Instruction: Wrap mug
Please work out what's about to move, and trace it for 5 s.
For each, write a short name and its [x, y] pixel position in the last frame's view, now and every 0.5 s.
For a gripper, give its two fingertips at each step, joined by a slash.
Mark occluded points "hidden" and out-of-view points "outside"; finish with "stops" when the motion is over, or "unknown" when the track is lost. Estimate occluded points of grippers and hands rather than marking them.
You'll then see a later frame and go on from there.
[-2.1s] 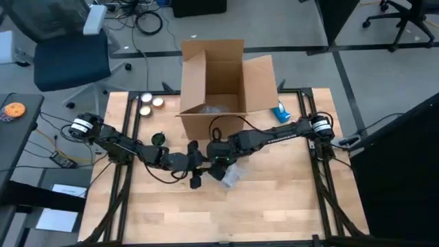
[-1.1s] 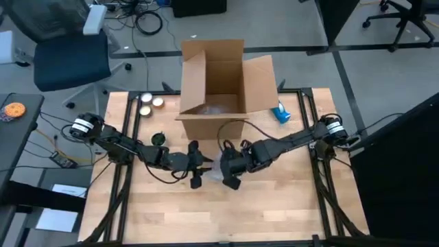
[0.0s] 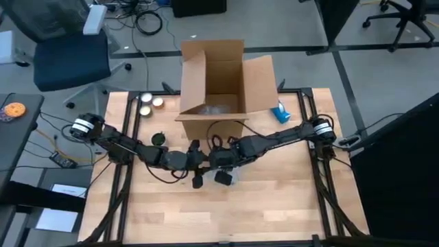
left gripper: [216, 160]/[216, 167] [216, 160]/[216, 167] [216, 160]/[216, 167] [214, 162]/[214, 170] [212, 165]/[213, 172] [212, 166]/[212, 173] [212, 165]/[213, 173] [212, 168]/[213, 175] [212, 176]/[211, 183] [211, 183]/[210, 191] [206, 199]/[203, 206]

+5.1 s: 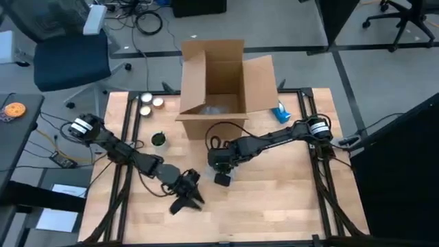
bubble-wrapped mug: [222, 170] [226, 173] [230, 176] [233, 178] [235, 178] [236, 178] [237, 180] [239, 182] [240, 183] [241, 185] [248, 190]
left gripper: [205, 203]/[202, 209] [214, 158]/[215, 165] [219, 163]/[219, 169] [222, 168]/[222, 173] [215, 168]/[216, 174] [209, 169]/[210, 174] [226, 185]/[226, 191] [229, 185]/[228, 191] [226, 185]/[227, 191] [217, 174]/[219, 180] [217, 172]/[218, 179]
right gripper: [221, 165]/[222, 170] [226, 169]/[228, 174] [227, 170]/[229, 175] [229, 171]/[230, 176] [230, 172]/[232, 178] [232, 174]/[234, 179] [228, 177]/[230, 183] [234, 177]/[236, 183] [235, 177]/[237, 185] [235, 183]/[238, 190] [246, 183]/[249, 191]

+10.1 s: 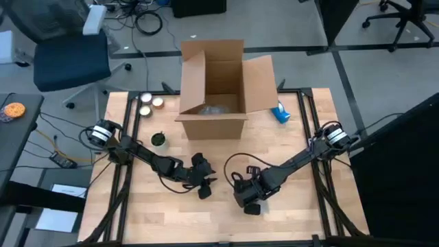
left gripper: [216, 172]/[217, 179] [221, 172]/[222, 179] [226, 172]/[227, 179] stops

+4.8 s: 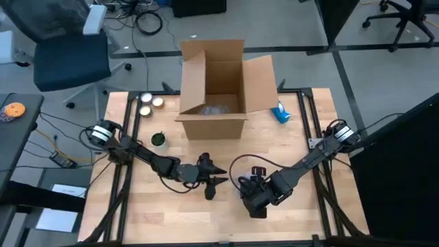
bubble-wrapped mug: [251, 189] [251, 187] [251, 188] [250, 187] [250, 186] [250, 186] [250, 186] [249, 191] [235, 193] [218, 143] [212, 85]
right gripper: [248, 183]/[252, 198] [248, 182]/[252, 197] [248, 183]/[252, 198] [248, 180]/[250, 195] [247, 181]/[250, 194] [247, 181]/[249, 193] [248, 182]/[250, 194] [248, 186]/[250, 199] [237, 183]/[241, 200] [222, 133]/[225, 152] [217, 79]/[215, 96]

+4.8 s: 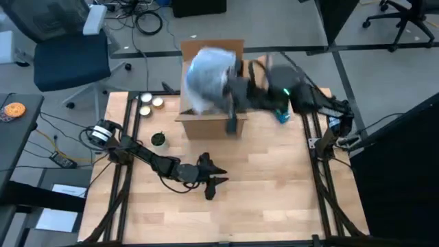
bubble-wrapped mug: [210, 80] [215, 93] [220, 107] [222, 112] [226, 111] [239, 120] [243, 126] [241, 126] stops
cardboard box: [221, 91] [222, 96] [223, 102] [223, 100] [227, 95] [242, 106] [248, 114] [244, 113] stops
left gripper: [227, 172]/[229, 179] [227, 172]/[229, 179] [228, 172]/[229, 179] [227, 176]/[227, 183] [208, 163]/[210, 171] [191, 153]/[194, 161] [188, 153]/[190, 161] [187, 153]/[189, 162] [185, 156]/[186, 164] stops
right gripper: [215, 74]/[213, 92] [219, 87]/[217, 103] [222, 100]/[221, 114] [223, 105]/[221, 118] [227, 103]/[224, 117] [241, 110]/[234, 124] [244, 115]/[238, 129] [240, 114]/[235, 129] [249, 112]/[244, 127] [282, 109]/[277, 124] [310, 105]/[305, 121]

